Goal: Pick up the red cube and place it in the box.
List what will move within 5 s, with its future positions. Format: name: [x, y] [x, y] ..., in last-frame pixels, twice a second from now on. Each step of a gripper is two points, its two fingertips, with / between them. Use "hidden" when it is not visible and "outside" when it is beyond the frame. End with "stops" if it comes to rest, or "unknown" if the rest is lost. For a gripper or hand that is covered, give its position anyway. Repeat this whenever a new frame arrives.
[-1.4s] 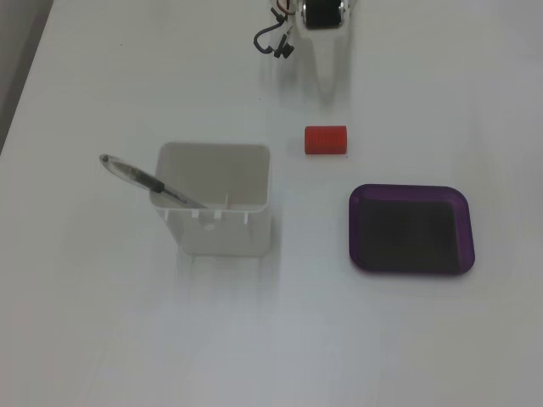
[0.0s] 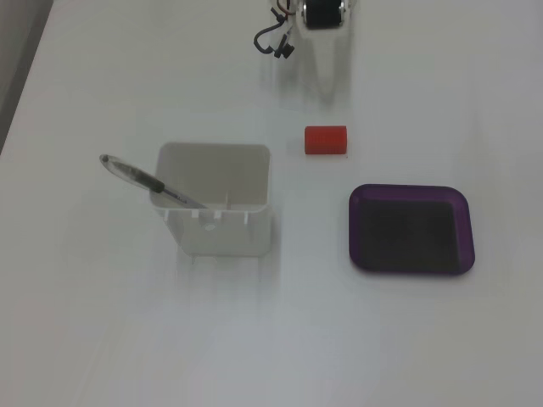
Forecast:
red block: [326, 140] [326, 140] [326, 140] [326, 140] [326, 140] [326, 140] [326, 140] [326, 140] [326, 131] [368, 94] [450, 99]
gripper: [324, 85]/[324, 87] [324, 85]/[324, 87] [326, 94]/[326, 95] [330, 74]/[330, 75] [340, 91]/[340, 98] [337, 102]/[336, 136] [333, 116]/[331, 148] [332, 120]/[330, 153] [332, 123]/[331, 130] [358, 103]/[359, 109] [483, 77]/[488, 81]

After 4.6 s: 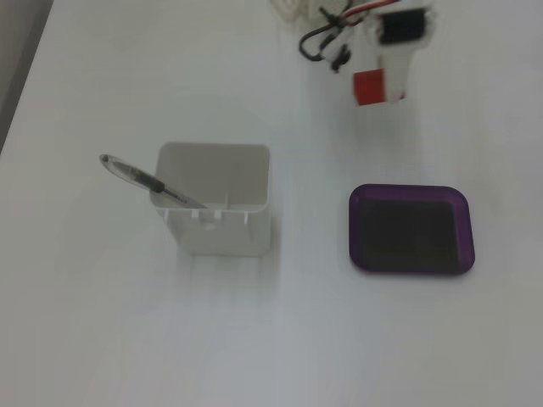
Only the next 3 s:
red block: [378, 86] [468, 102] [423, 191] [417, 195] [408, 201] stops
gripper: [388, 89]/[390, 95] [482, 100]/[487, 105] [438, 187]/[439, 193] [425, 190]/[426, 197] [425, 190]/[425, 198] [414, 192]/[414, 206] [435, 181]/[444, 216]

